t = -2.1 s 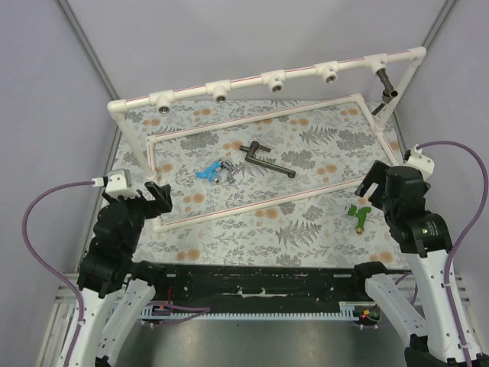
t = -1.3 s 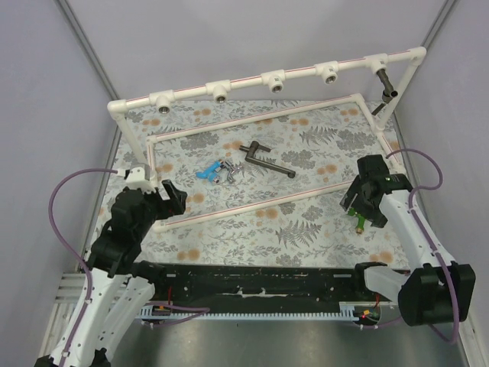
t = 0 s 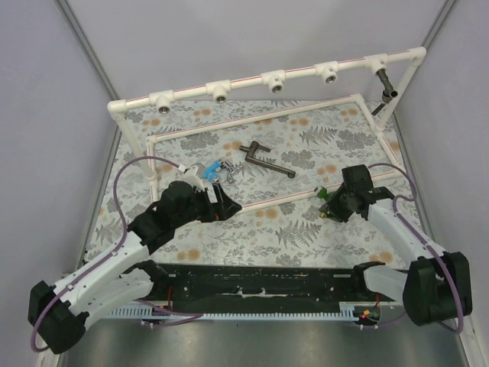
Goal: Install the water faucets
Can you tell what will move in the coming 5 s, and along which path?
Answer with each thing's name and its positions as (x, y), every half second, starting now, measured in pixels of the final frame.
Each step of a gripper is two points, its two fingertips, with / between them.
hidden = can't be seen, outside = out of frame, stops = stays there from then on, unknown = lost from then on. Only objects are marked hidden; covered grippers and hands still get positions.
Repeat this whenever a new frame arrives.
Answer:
green faucet: (327, 201) (311, 193) (301, 190) (297, 188) (293, 188) (293, 188) (291, 186) (270, 182) (256, 179) (260, 175) (265, 170)
left gripper: (217, 184)/(241, 207) (260, 194)/(277, 219) (280, 194)/(291, 221) (278, 195)/(289, 210) (276, 196)/(286, 206) (277, 196)/(287, 206) (277, 195)/(286, 202) (261, 189)/(266, 195) (247, 185)/(251, 190) (249, 182)/(252, 188) (255, 179)/(258, 184)
right gripper: (326, 200)/(330, 213) (310, 195)/(313, 207) (297, 193)/(301, 205) (294, 192)/(298, 203) (290, 193)/(294, 203) (290, 193)/(294, 203) (288, 190)/(292, 200) (281, 187)/(290, 205) (278, 187)/(287, 199) (277, 180)/(280, 188) (275, 168)/(271, 182)

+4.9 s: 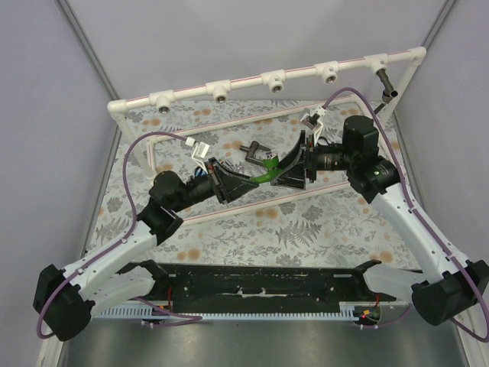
green faucet: (265, 171) (265, 169) (268, 167) (308, 142) (328, 121) (331, 116) (331, 114) (329, 114) (323, 115) (319, 112) (321, 104)
white pipe frame with sockets: (267, 139) (267, 139) (267, 139) (267, 139) (267, 139) (266, 137) (265, 135) (264, 137) (260, 143) (257, 148) (257, 148)
left gripper: (255, 179)/(258, 184) (256, 177)/(258, 182) (254, 172)/(256, 178) (224, 86)/(232, 110) (215, 83)/(225, 103) (201, 81)/(214, 104) (184, 71)/(200, 103) (183, 70)/(196, 101) (186, 89)/(192, 107) (186, 97)/(191, 111) (186, 97)/(191, 111)
right gripper: (275, 167)/(272, 183) (272, 168)/(268, 180) (273, 168)/(270, 177) (310, 144)/(307, 151) (332, 123)/(327, 129) (338, 114)/(331, 122) (339, 109)/(332, 119) (337, 109)/(330, 119) (332, 109)/(325, 119) (329, 106)/(322, 116) (330, 98)/(323, 108)

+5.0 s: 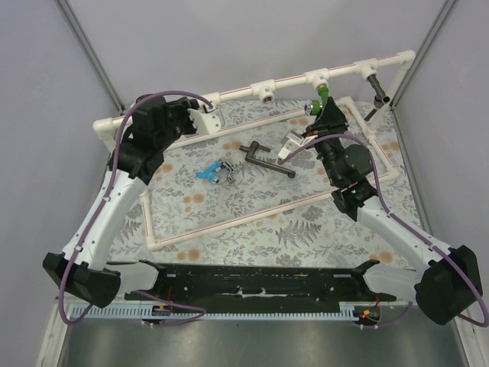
green faucet: (321, 104) (321, 102) (320, 102) (320, 102) (321, 100) (323, 96) (324, 93) (325, 91) (325, 92) (325, 91) (328, 87)
right gripper: (330, 98)/(323, 108) (330, 96)/(323, 106) (329, 95)/(322, 106) (329, 95)/(322, 106) (330, 93)/(323, 104) (332, 91)/(324, 101) (332, 90)/(325, 98) (332, 92)/(324, 98) (332, 92)/(324, 99) (332, 92)/(324, 97) (332, 92)/(322, 92)

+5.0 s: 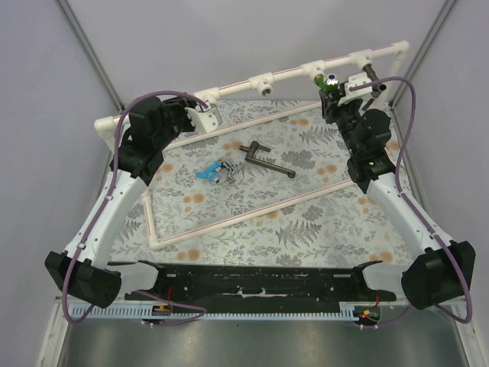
green faucet: (328, 87) (332, 87) (332, 91) (333, 92) (336, 98) (337, 98) (336, 98) (336, 98) (336, 98) (334, 99) (327, 101)
right gripper: (332, 92)/(322, 93) (332, 90)/(322, 91) (329, 87)/(325, 98) (327, 86)/(324, 100) (323, 92)/(319, 105) (326, 104)/(324, 119) (345, 135)/(328, 134) (352, 106)/(329, 136) (344, 90)/(335, 108) (336, 90)/(331, 103) (333, 96)/(324, 96)

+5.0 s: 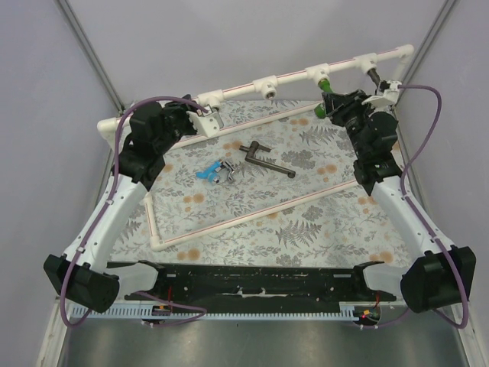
green faucet: (327, 101) (326, 98) (329, 100) (329, 100) (329, 100) (328, 96) (337, 96) (338, 97) (338, 98) (337, 98) (333, 101)
right gripper: (333, 96)/(324, 96) (330, 90)/(328, 103) (353, 113)/(337, 113) (349, 110)/(334, 115) (338, 95)/(328, 111) (336, 96)/(327, 106) (333, 95)/(329, 103) (354, 110)/(344, 108) (365, 109)/(333, 135) (342, 92)/(331, 109) (340, 98)/(325, 102)

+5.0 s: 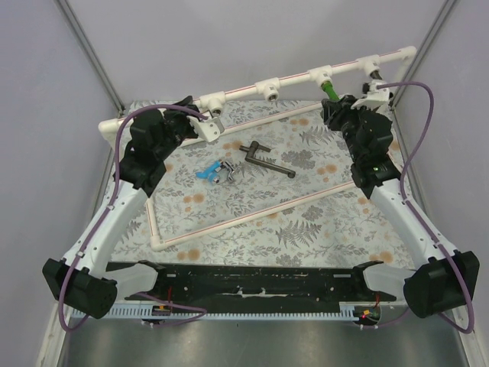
right gripper: (342, 99)/(325, 102) (330, 93)/(328, 109) (353, 102)/(346, 122) (354, 98)/(334, 130) (339, 98)/(328, 107) (342, 101)/(338, 114) (354, 111)/(348, 116) (352, 104)/(334, 114) (342, 101)/(326, 110) (319, 91)/(315, 104) (352, 93)/(350, 117)

